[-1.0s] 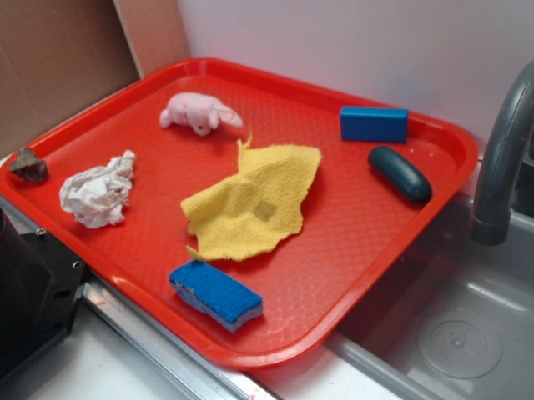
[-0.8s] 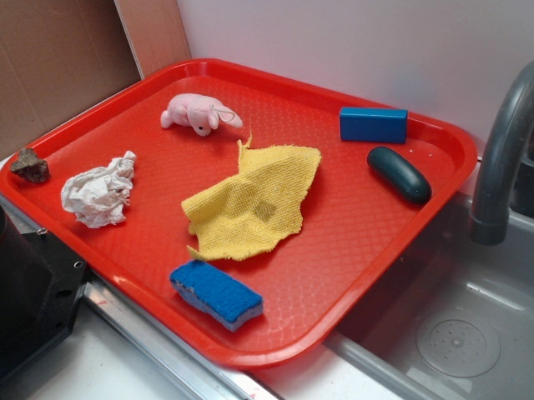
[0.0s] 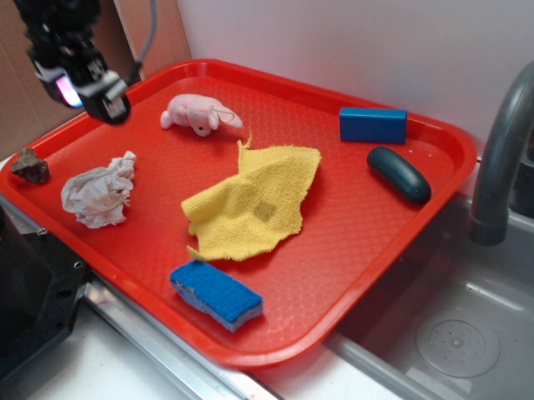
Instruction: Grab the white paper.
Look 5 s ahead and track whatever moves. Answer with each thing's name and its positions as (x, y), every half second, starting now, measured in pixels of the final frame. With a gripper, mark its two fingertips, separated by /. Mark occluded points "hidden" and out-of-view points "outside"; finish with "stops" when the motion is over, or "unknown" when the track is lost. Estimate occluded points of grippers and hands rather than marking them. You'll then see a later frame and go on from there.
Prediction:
crumpled white paper: (98, 192) (98, 192) (98, 192) (107, 189) (117, 186) (126, 186) (126, 186) (128, 186) (140, 184) (148, 179) (143, 166)
robot's right gripper: (88, 100)/(121, 112) (46, 189)/(78, 208) (60, 198)/(86, 224) (104, 171)/(133, 197) (156, 163)/(176, 178) (147, 130)/(157, 136) (118, 107)/(139, 116) (94, 164)/(130, 185) (132, 179)/(163, 198) (141, 180)/(158, 192) (128, 149)/(138, 155)

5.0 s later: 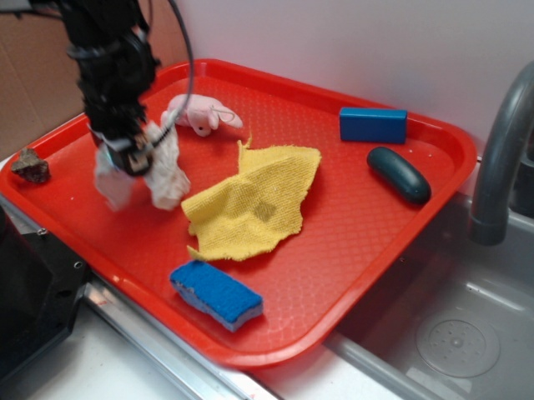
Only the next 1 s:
crumpled white paper: (143, 166) (71, 46) (111, 7)
robot's right gripper: (128, 149)/(138, 155) (42, 17)/(54, 19) outside

